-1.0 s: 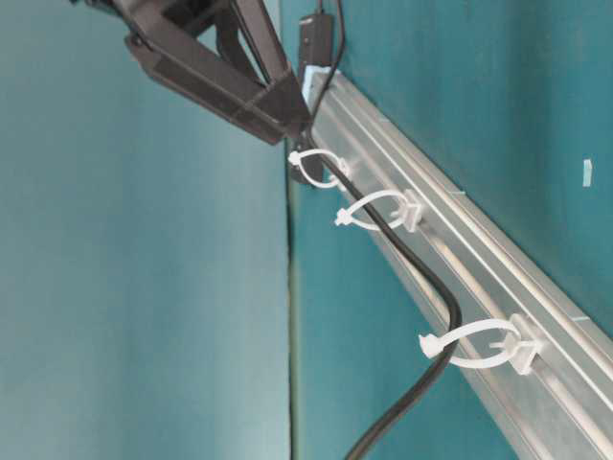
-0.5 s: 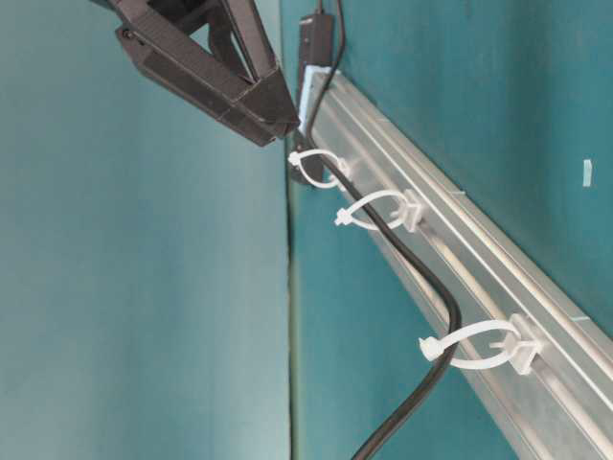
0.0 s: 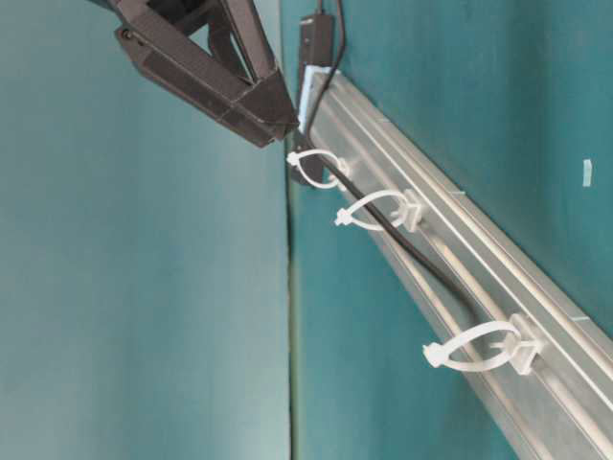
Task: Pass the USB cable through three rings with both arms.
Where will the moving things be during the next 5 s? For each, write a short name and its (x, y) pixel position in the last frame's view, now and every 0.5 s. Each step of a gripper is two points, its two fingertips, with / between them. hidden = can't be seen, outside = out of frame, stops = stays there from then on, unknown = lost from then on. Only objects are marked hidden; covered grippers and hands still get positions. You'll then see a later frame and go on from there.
left gripper: (265, 145)/(294, 129) (246, 158)/(271, 145) (190, 172)/(216, 163) (109, 187)/(138, 182) (60, 170)/(89, 168) (43, 140)/(65, 138) (26, 109)/(41, 108) outside outside outside outside

